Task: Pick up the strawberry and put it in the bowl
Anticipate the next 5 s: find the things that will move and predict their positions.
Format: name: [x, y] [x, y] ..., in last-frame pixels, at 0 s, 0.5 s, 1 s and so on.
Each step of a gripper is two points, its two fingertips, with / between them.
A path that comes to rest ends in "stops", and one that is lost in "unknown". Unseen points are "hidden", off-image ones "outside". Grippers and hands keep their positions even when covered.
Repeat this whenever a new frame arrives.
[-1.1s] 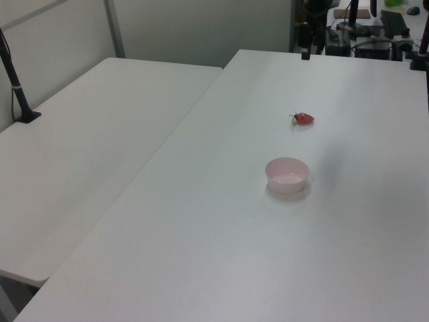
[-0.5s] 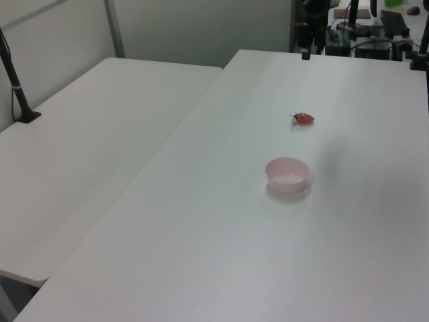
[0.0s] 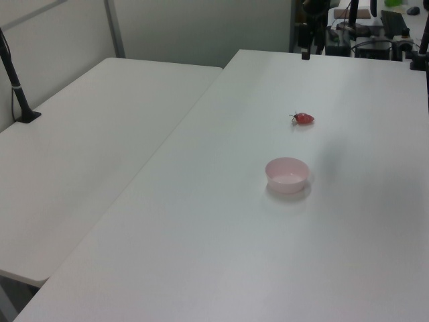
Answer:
red strawberry: [303, 119] [303, 119] [303, 119] [303, 119] [303, 119] [303, 119] [303, 113] [304, 81] [288, 99] [286, 138] [286, 169]
gripper: [317, 46]/[306, 59] [314, 44]/[302, 58] [308, 51]/[299, 64] [303, 79]/[298, 93] [305, 102]/[305, 116] [301, 117]/[302, 127] [301, 115]/[302, 121] [301, 81]/[301, 88] [284, 96]/[285, 103] [283, 141]/[284, 150] [285, 161]/[287, 177]

